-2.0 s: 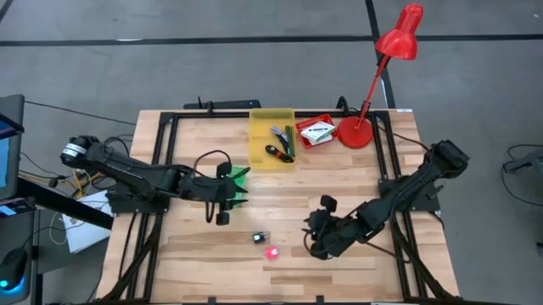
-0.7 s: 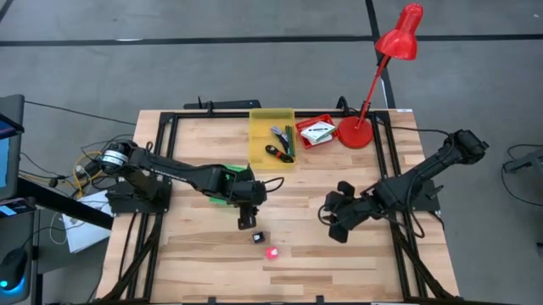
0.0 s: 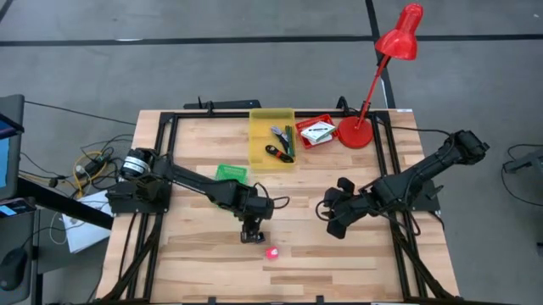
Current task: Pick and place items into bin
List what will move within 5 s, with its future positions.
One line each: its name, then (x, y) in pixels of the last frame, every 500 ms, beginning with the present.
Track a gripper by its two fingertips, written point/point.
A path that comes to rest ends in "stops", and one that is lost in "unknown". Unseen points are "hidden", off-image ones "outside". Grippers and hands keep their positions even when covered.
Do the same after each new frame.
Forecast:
robot's left gripper: (256, 218)/(256, 227) (259, 230)/(259, 239) (261, 230)/(262, 239) (260, 227)/(261, 235) (260, 228)/(261, 237) (261, 226)/(262, 235) (266, 227)/(267, 235) (266, 227)/(267, 235) (262, 224)/(264, 233) (260, 229)/(262, 238) (260, 232)/(261, 240)

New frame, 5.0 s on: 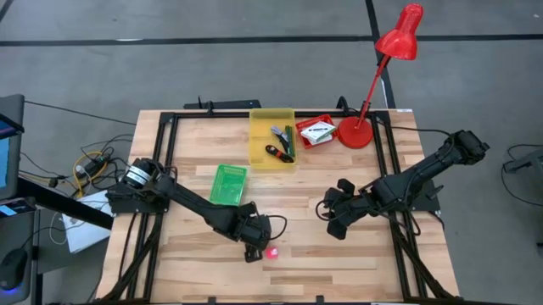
robot's left gripper: (260, 232)/(261, 240) (259, 231)/(259, 240) (258, 234)/(257, 243) (260, 234)/(259, 243) (260, 235)/(260, 242) (257, 228)/(257, 234) (239, 194)/(240, 201) (229, 178)/(229, 185) (215, 172)/(215, 179) (223, 182)/(222, 189) (268, 236)/(268, 246)

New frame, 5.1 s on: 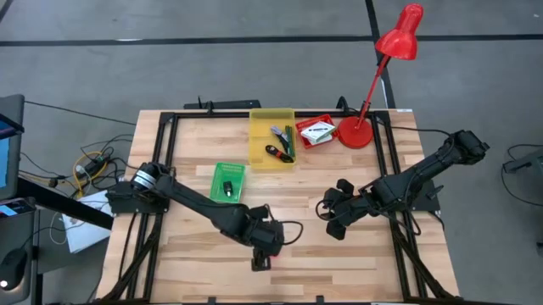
robot's left gripper: (270, 238)/(270, 247) (270, 230)/(272, 244) (273, 232)/(276, 247) (273, 236)/(276, 251) (272, 241)/(274, 255) (273, 246)/(274, 261) (272, 246)/(273, 260) (271, 247)/(273, 260) (260, 246)/(261, 253) (246, 206)/(246, 213) (226, 174)/(227, 181)

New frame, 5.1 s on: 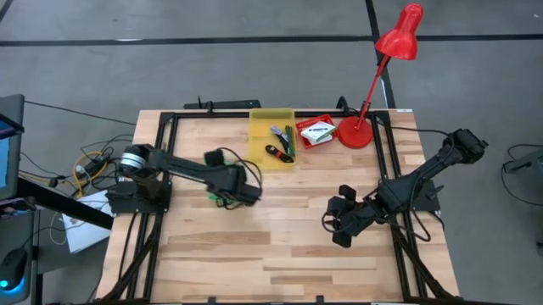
green plastic bin: (227, 183) (227, 183) (227, 183) (228, 183) (243, 197) stops
robot's left gripper: (217, 171)/(218, 177) (226, 178)/(227, 185) (222, 171)/(226, 183) (221, 179)/(226, 191) (258, 194)/(260, 208) (272, 196)/(268, 213) (230, 187)/(225, 203) (216, 191)/(210, 206) (215, 194)/(208, 209) (218, 190)/(213, 205) (218, 191)/(214, 206)
robot's right gripper: (325, 222)/(326, 215) (322, 215)/(323, 208) (321, 214)/(323, 207) (322, 215)/(323, 209) (315, 237)/(313, 230) (323, 243)/(318, 238) (335, 224)/(329, 218) (351, 203)/(345, 196) (360, 195)/(354, 189) (355, 202)/(350, 197) (347, 200)/(344, 194)

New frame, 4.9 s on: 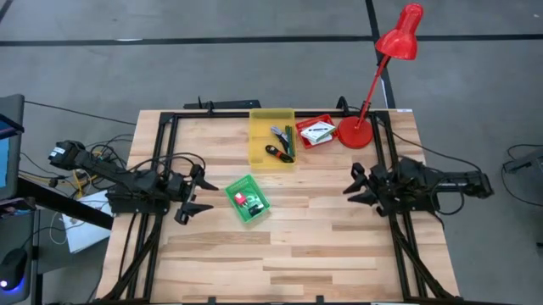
robot's left gripper: (218, 190)/(213, 205) (221, 194)/(216, 208) (221, 194)/(216, 209) (220, 191)/(215, 205) (207, 188)/(200, 204) (209, 193)/(203, 208) stops

